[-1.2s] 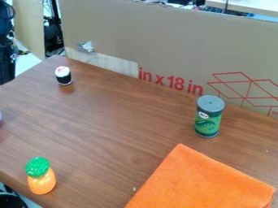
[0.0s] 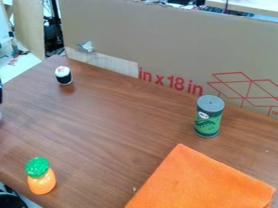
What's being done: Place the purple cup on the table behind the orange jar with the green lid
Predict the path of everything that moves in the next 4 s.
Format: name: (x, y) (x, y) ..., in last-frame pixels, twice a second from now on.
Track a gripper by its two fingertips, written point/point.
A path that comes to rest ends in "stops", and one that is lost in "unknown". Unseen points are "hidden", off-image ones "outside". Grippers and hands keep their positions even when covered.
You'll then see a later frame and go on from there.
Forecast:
purple cup: (0, 116) hidden hidden hidden (37, 117) (45, 130) (48, 134) stops
black robot gripper: outside outside (0, 113)/(0, 118) outside (38, 123)/(43, 129) (46, 136)/(51, 143) (48, 132)/(57, 142) (48, 122)/(61, 135) (48, 112)/(64, 128)

